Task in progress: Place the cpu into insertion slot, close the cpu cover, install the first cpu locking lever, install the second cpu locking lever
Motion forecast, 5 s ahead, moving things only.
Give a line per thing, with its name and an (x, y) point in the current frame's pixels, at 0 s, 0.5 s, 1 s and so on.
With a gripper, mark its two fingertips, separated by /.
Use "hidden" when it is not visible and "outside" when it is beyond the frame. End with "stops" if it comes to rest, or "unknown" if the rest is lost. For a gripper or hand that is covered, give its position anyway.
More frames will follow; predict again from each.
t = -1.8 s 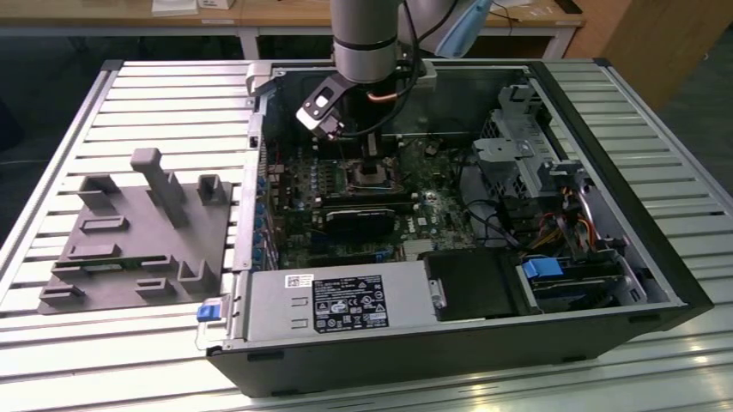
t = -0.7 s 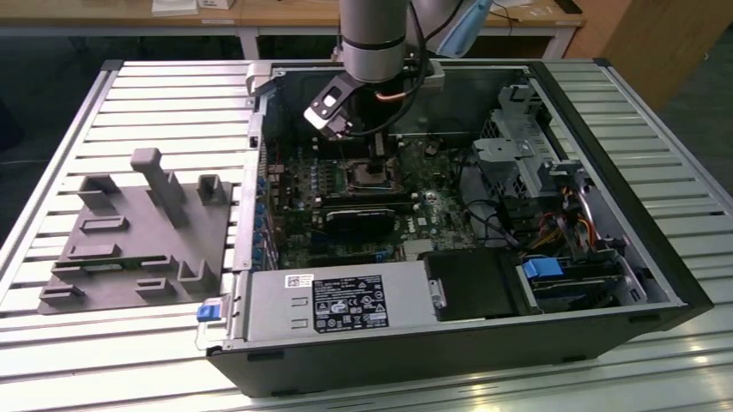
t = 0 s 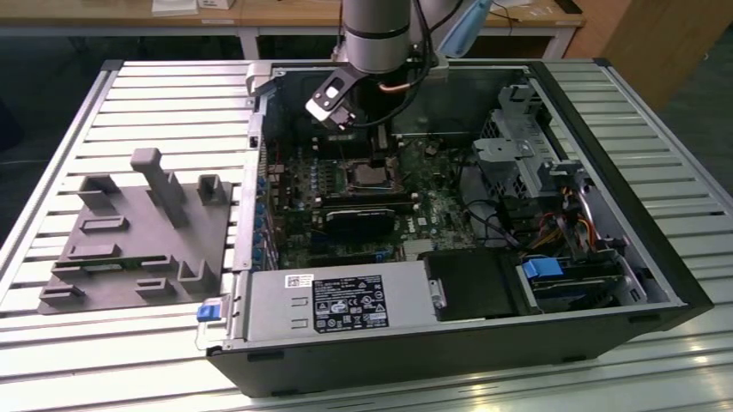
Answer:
gripper: (379, 167)/(379, 167) (380, 161)/(380, 161) (381, 156)/(381, 156) (381, 152)/(381, 152) (381, 152)/(381, 151) stops

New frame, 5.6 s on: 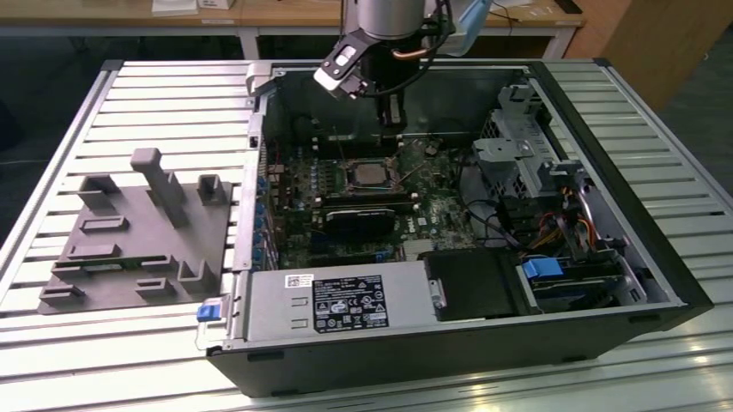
gripper: (390, 146)/(390, 146) (394, 146)/(394, 146) (399, 146)/(399, 146) (406, 146)/(406, 146) (416, 145)/(416, 145) (427, 145)/(427, 145) (437, 145)/(437, 145) (442, 147)/(442, 147) (440, 150)/(440, 150) stops

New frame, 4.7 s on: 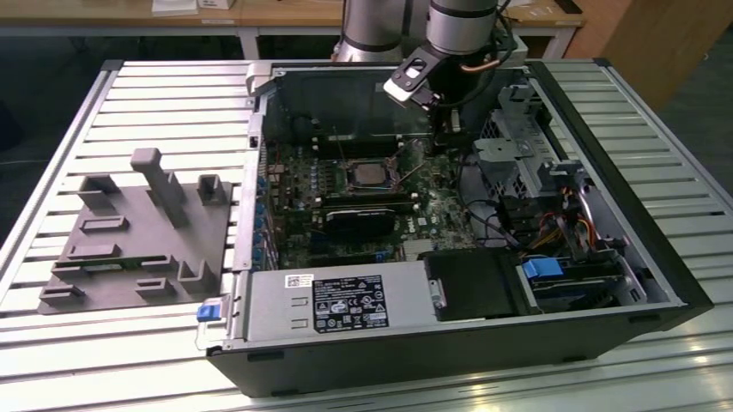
metal cpu socket cover: (407, 164) (406, 163) (405, 162) (400, 161) (396, 160) (393, 160) (387, 163) (380, 167) (373, 171) stops
gripper: (438, 153)/(438, 153) (438, 154)/(438, 153) (432, 154)/(432, 154) (423, 154)/(423, 154) (420, 154)/(420, 154) (419, 155)/(419, 154) (413, 155)/(413, 155) (408, 155)/(408, 155) stops

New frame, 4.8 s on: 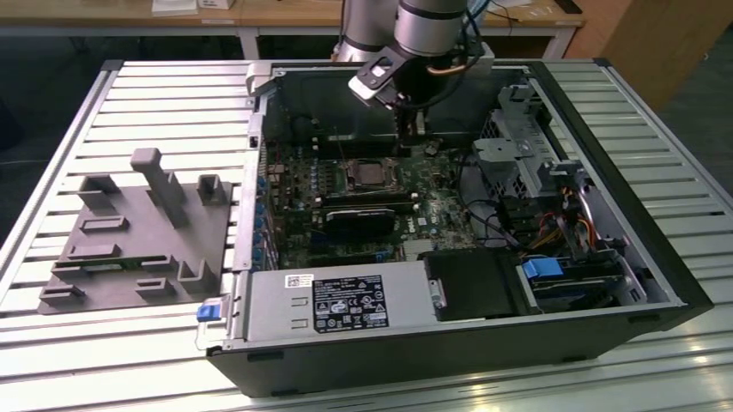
gripper: (404, 156)/(404, 156) (396, 157)/(396, 157) (388, 159)/(388, 159) (384, 161)/(384, 161) (381, 165)/(381, 165) stops

